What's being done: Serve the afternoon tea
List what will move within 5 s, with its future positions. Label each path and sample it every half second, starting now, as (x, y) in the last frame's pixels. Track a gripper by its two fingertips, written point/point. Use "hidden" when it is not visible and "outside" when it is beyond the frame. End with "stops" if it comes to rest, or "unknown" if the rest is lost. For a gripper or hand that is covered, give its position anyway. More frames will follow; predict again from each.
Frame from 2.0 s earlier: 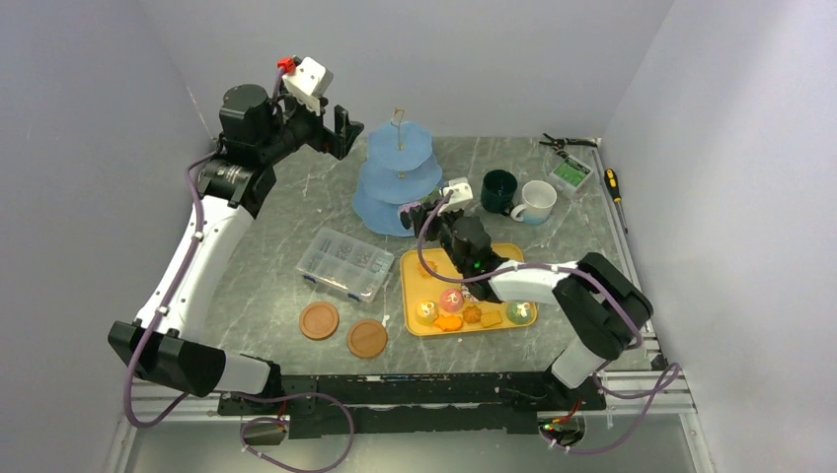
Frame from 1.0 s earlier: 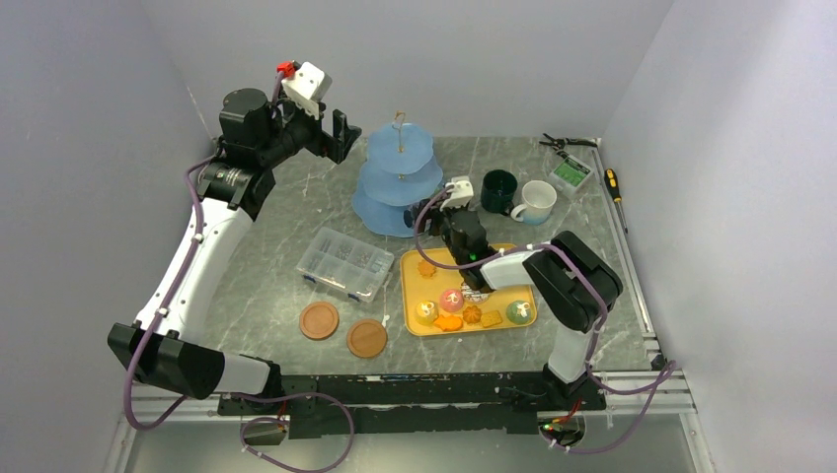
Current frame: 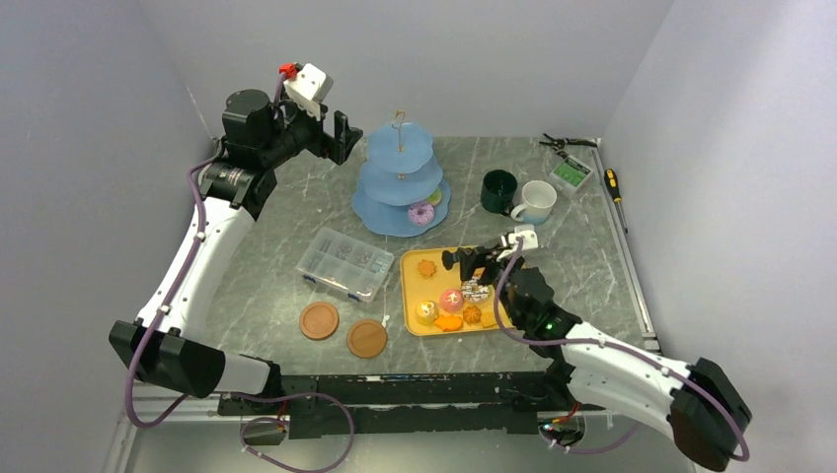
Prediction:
white chocolate-striped donut: (475, 290) (475, 290) hidden hidden (399, 239) (396, 229) hidden (394, 225) (394, 225) (392, 221) (387, 210)
black serving tongs: (471, 257) (484, 274) (481, 283) (476, 269) (429, 244) (410, 227) (404, 222) (408, 223) (423, 227) (440, 234) (456, 241)
robot's left gripper: (329, 109)/(362, 131) (330, 110)/(363, 132) (331, 110)/(364, 132) (331, 110)/(363, 132) (330, 110)/(363, 133) (329, 112)/(362, 134) (329, 113)/(361, 135) (341, 113)/(372, 133) (366, 103)/(390, 123) (395, 111)/(407, 125) (422, 117)/(422, 118)
robot's right gripper: (459, 247)/(490, 242) (472, 265)/(503, 262) (466, 276)/(495, 272) (470, 265)/(492, 262) (409, 233)/(429, 227) (386, 219)/(405, 213) (388, 215)/(410, 210) (390, 215)/(415, 210) (408, 218)/(434, 213) (427, 228)/(453, 222) (444, 236)/(471, 231)

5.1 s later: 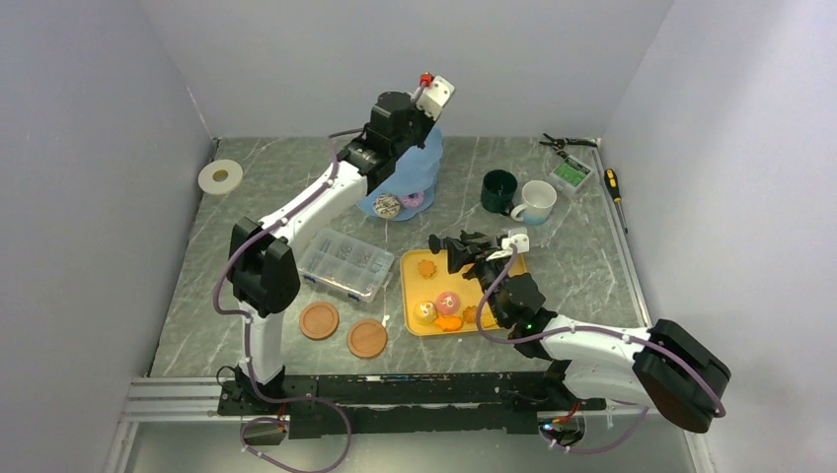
blue three-tier cake stand: (400, 170) (388, 177) (384, 182) (383, 183) (383, 183) (383, 183) (383, 183) (385, 183) (398, 180) stops
purple donut: (411, 199) (410, 200) (413, 201) (413, 201) (413, 201) (413, 201) (413, 201) (415, 201) (429, 196) (438, 195) hidden
white chocolate-striped donut: (386, 206) (392, 217) (400, 221) (400, 221) (400, 221) (400, 221) (400, 221) (403, 220) (425, 215) (435, 214) (432, 211)
black serving tongs: (460, 243) (462, 247) (461, 250) (461, 249) (463, 247) (464, 248) (464, 244) (463, 244) (466, 245) (468, 247) (463, 260)
robot's left gripper: (426, 114)/(426, 114) (399, 115)/(399, 115) (367, 125)/(401, 125) (358, 133)/(385, 142) (378, 131)/(386, 148) (386, 137)/(386, 145) (386, 138)/(386, 139) (388, 136)/(388, 136) (403, 130)/(403, 130) (413, 133)/(413, 133) (410, 134)/(410, 134)

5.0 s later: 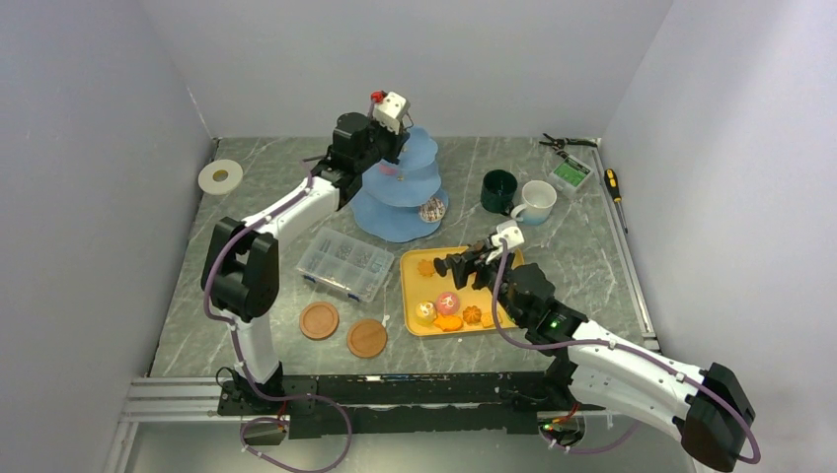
pink round cake: (447, 303) (447, 303) (447, 303) (447, 303) (432, 268) hidden hidden hidden (403, 222) stops
black serving tongs: (463, 261) (458, 274) (456, 286) (458, 290) (442, 257) (420, 231) (416, 223) (417, 225) (418, 231) (428, 243) (435, 244)
robot's left gripper: (409, 134)/(409, 134) (387, 131)/(413, 143) (358, 136)/(389, 149) (315, 120)/(348, 133) (291, 137)/(323, 145) (293, 136)/(325, 144) (294, 141)/(325, 149) (296, 148)/(327, 156) (329, 143)/(348, 157) (370, 136)/(374, 147) (398, 128)/(397, 143)
robot's right gripper: (448, 254)/(477, 242) (443, 269)/(470, 256) (442, 281)/(465, 269) (443, 287)/(460, 277) (424, 247)/(440, 237) (405, 222)/(420, 215) (399, 214)/(415, 209) (393, 212)/(417, 205) (403, 225)/(427, 216) (412, 239)/(433, 228) (420, 241)/(442, 229)

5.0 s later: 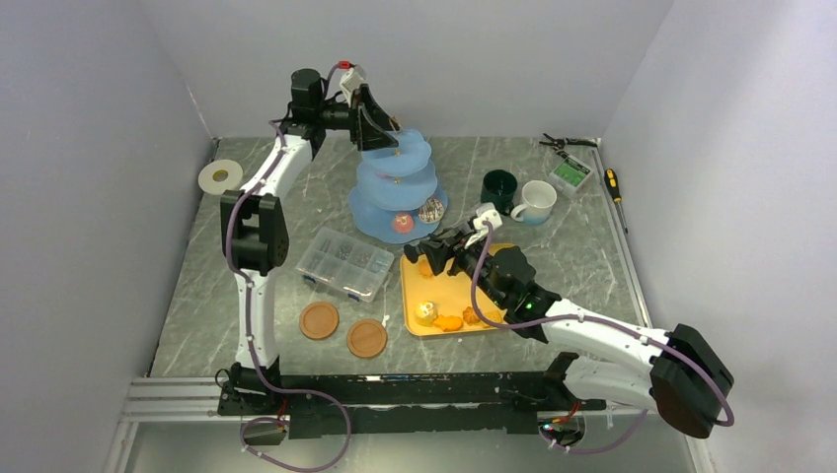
white chocolate-striped donut: (432, 210) (432, 210) (432, 205) (435, 196) (438, 189) (437, 188) (437, 188) (437, 188) (437, 188) hidden hidden
pink round cake: (403, 222) (403, 222) (412, 224) (422, 220) (428, 210) (428, 210) (428, 210) (428, 210) (428, 210) (428, 210) hidden
yellow round cake: (426, 312) (426, 312) (426, 312) (426, 312) (426, 312) (426, 312) (426, 312) (426, 311) (421, 292) (403, 233) (398, 224)
black serving tongs: (435, 244) (438, 246) (440, 248) (444, 254) (449, 265) (441, 288) (439, 301) (439, 301) (435, 282) (420, 227) (414, 220)
robot's left gripper: (399, 129)/(398, 143) (407, 131)/(405, 142) (409, 133)/(409, 133) (412, 132)/(412, 132) (417, 125)/(417, 133) (403, 114)/(409, 143) (365, 122)/(384, 146) (313, 125)/(343, 145) (290, 131)/(323, 147) stops
robot's right gripper: (421, 241)/(442, 230) (422, 244)/(442, 233) (424, 245)/(441, 236) (428, 246)/(444, 237) (434, 261)/(455, 250) (426, 284)/(445, 269) (424, 302)/(442, 285) (422, 302)/(437, 287) (420, 280)/(430, 271) (405, 223)/(416, 216) (397, 208)/(409, 203)

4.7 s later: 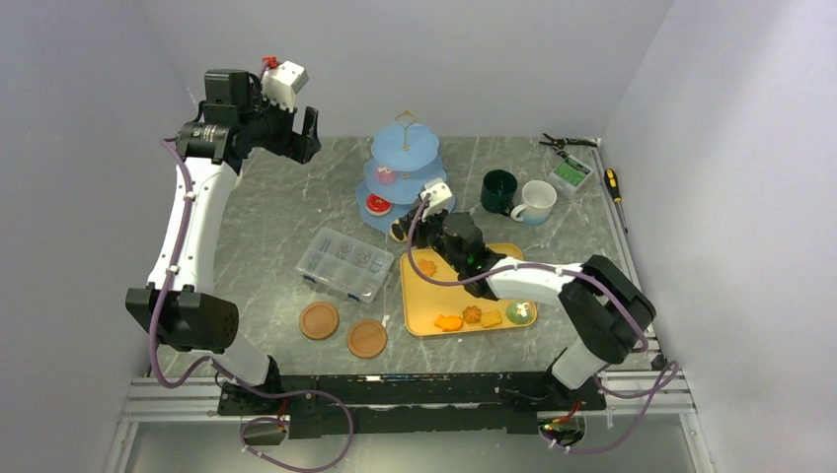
black serving tongs: (416, 225) (412, 216) (411, 218) (442, 232) (476, 248) (509, 275) hidden hidden hidden hidden hidden
robot's left gripper: (287, 130)/(320, 146) (289, 132)/(322, 148) (291, 132)/(323, 148) (292, 130)/(324, 147) (294, 130)/(325, 146) (295, 127)/(327, 144) (296, 126)/(327, 143) stops
robot's right gripper: (401, 218)/(412, 212) (397, 208)/(409, 204) (390, 210)/(408, 205) (400, 213)/(422, 205) (466, 236)/(490, 235) (505, 265)/(529, 269) (515, 271)/(537, 277) (518, 273)/(541, 281) (523, 273)/(545, 282) (520, 281)/(543, 290) (518, 284)/(540, 294)

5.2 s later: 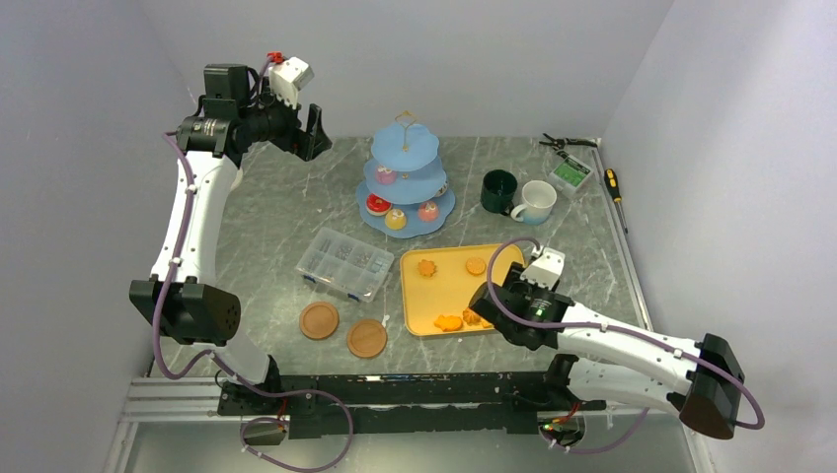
black serving tongs: hidden (464, 246) (440, 217) (433, 218) (428, 217) (430, 212) (426, 214) (423, 217) stops
robot's right gripper: (515, 281)/(535, 288) (466, 242)/(484, 241) (421, 205)/(438, 201) (416, 211)/(431, 206) (414, 206)/(429, 202) (418, 200)/(433, 196) (402, 208)/(418, 202) (412, 203)/(431, 198) (407, 208)/(427, 201) (401, 208)/(423, 201) (398, 207)/(421, 199)

